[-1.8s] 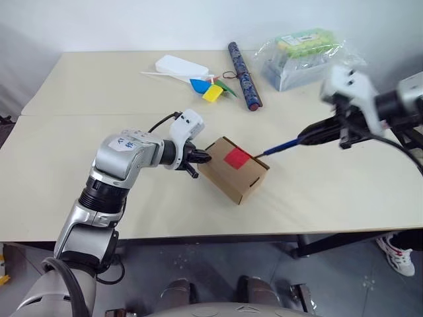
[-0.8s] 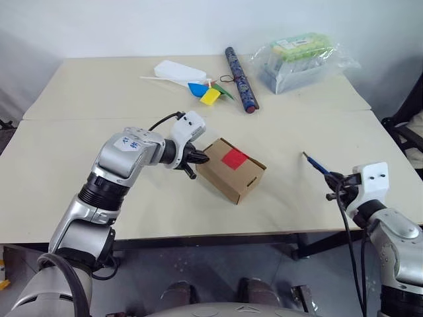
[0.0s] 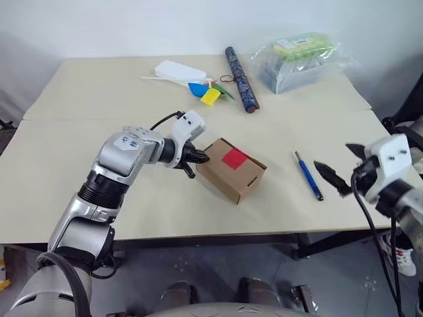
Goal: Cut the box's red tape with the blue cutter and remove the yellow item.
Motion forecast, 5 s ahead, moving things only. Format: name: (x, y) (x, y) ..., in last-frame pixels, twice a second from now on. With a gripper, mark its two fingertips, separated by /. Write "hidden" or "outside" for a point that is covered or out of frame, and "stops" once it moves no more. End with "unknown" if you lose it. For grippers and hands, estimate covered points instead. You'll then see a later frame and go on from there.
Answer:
left gripper: (210, 159)/(209, 157) (188, 159)/(187, 156) (192, 174)/(191, 172) (203, 179)/(202, 176) (209, 170)/(207, 168) (214, 163)/(213, 160) (220, 155)/(218, 153) (219, 158)/(217, 156) stops
right gripper: (313, 161)/(345, 145) (286, 150)/(297, 143) (263, 154)/(265, 151) (251, 169)/(253, 166) (250, 171)/(256, 166) (251, 166)/(264, 155) (252, 160)/(272, 144) (247, 160)/(270, 149) (246, 162)/(270, 154) (244, 164)/(268, 156) (247, 178)/(270, 168)

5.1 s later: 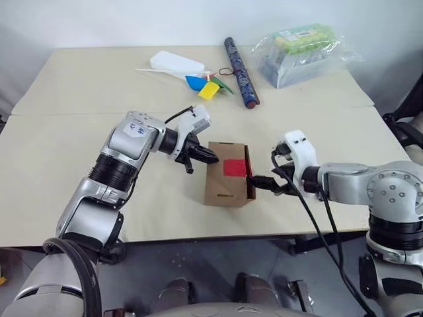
cardboard box with red tape: (229, 174) (235, 175) (235, 175) (234, 175) (233, 175) (233, 175) (235, 175) (239, 166) (235, 161) (232, 160) (230, 162)
left gripper: (219, 160)/(217, 158) (220, 161)/(218, 158) (220, 161)/(218, 158) (220, 162)/(218, 160) (219, 163)/(217, 160) (218, 164)/(217, 162) (217, 165)/(215, 163) (215, 164)/(213, 161) (206, 167)/(204, 164) (187, 147)/(185, 145) (198, 153)/(196, 150)
right gripper: (248, 180)/(271, 170) (262, 197)/(284, 186) (252, 193)/(270, 187) (246, 178)/(257, 174) (247, 174)/(256, 171) (252, 176)/(255, 174) (254, 173)/(257, 170) (257, 157)/(259, 154) (246, 144)/(248, 141) stops

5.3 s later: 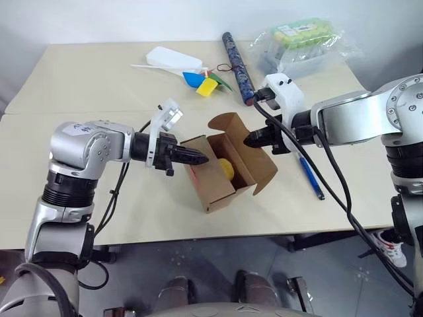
blue cutter: (310, 175) (312, 176) (315, 177) (315, 177) (314, 176) (315, 176) (315, 176) (317, 177) stops
cardboard box with red tape: (229, 164) (229, 166) (230, 176) (235, 182) (237, 179) (241, 172) (243, 171) (246, 171) (250, 171) (252, 170) (245, 167)
yellow plush mango: (219, 173) (217, 173) (206, 180) (210, 183) (211, 180) (211, 179) (212, 179) (214, 179) (216, 179) (219, 177) (221, 161)
left gripper: (209, 160)/(208, 158) (196, 168)/(194, 165) (185, 180)/(183, 178) (192, 180)/(190, 178) (193, 179)/(191, 176) (191, 178)/(190, 175) (174, 162)/(172, 160) (201, 169)/(197, 152) (223, 183)/(222, 157) (222, 185)/(226, 166) (225, 162)/(225, 152)
right gripper: (243, 142)/(245, 139) (251, 145)/(253, 142) (260, 159)/(262, 156) (262, 173)/(264, 170) (251, 171)/(266, 162) (258, 162)/(281, 144) (275, 158)/(293, 132) (300, 185)/(312, 150) (326, 218)/(336, 176) (342, 232)/(358, 187) (350, 218)/(370, 175)

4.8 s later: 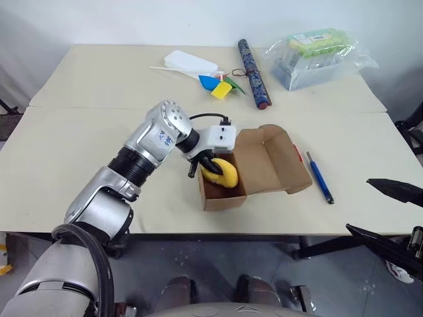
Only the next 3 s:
blue cutter: (320, 178) (320, 178) (315, 176) (314, 175) (313, 176) (312, 174) (307, 172)
cardboard box with red tape: (251, 169) (237, 163) (234, 162) (233, 162) (233, 162) (231, 162) (225, 162)
yellow plush mango: (219, 172) (223, 143) (186, 67) (119, 129) (104, 159) (96, 159) (91, 163)
left gripper: (223, 174)/(225, 163) (228, 145)/(225, 135) (189, 67)/(186, 62) (126, 131)/(123, 126) (116, 160)/(112, 155) (104, 143)/(78, 133) (121, 207)/(110, 182)
right gripper: (346, 225)/(366, 181) (356, 208)/(375, 165) (364, 170)/(374, 127) (352, 155)/(351, 120) (346, 146)/(344, 116) (351, 149)/(350, 118) (357, 201)/(360, 176)

